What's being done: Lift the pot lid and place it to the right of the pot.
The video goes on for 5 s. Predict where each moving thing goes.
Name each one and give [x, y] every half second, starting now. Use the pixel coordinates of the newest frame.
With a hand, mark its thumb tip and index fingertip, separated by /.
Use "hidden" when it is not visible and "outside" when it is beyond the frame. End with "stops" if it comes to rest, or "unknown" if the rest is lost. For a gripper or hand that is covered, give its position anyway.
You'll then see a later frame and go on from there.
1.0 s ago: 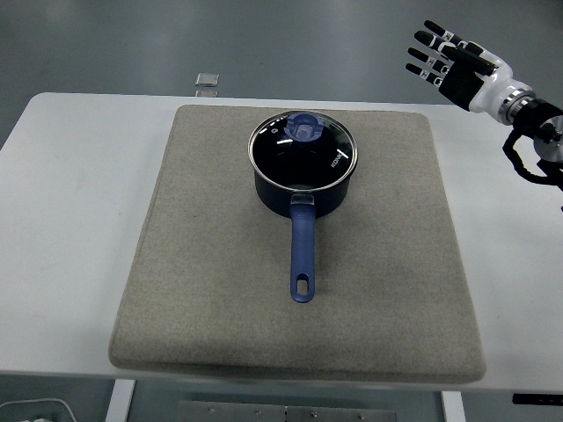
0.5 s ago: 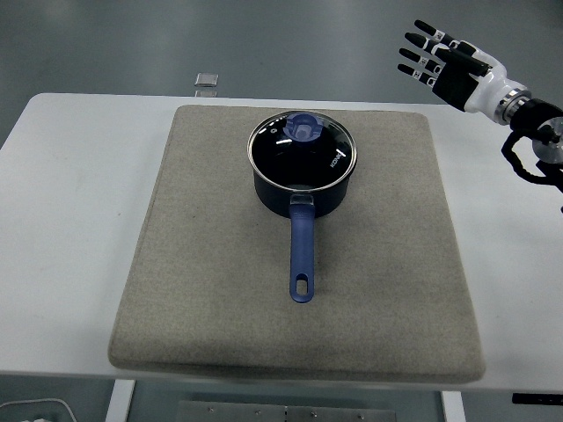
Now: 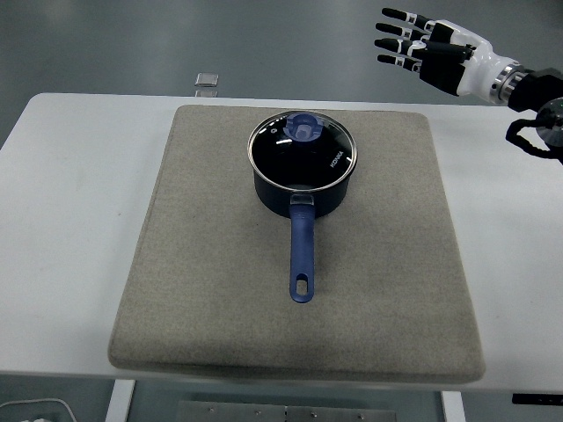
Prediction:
glass pot lid with blue knob: [303, 149] [303, 149] [303, 149] [303, 149] [303, 149] [303, 149] [303, 149] [303, 150] [306, 133] [374, 109] [411, 136]
five-fingered robot hand: [376, 42]/[384, 11] [363, 67]/[355, 22] [337, 95]/[317, 41] [336, 122]/[304, 70] [327, 138]/[285, 94] [323, 144]/[280, 108] [318, 147]/[281, 121] [316, 147]/[283, 127] [317, 129]/[286, 108] [379, 105]/[356, 82] [413, 132]/[395, 110]

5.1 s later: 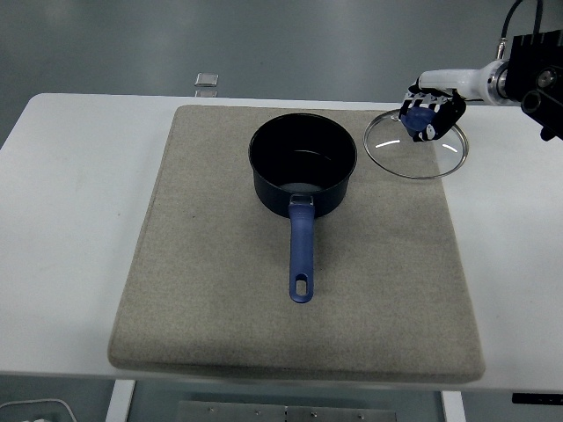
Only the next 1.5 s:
glass pot lid with blue knob: [415, 142] [410, 160] [405, 166] [405, 166]
five-fingered robot hand: [417, 139]/[400, 117] [412, 154]/[394, 126] [400, 151]/[381, 110] [378, 117]/[369, 73]

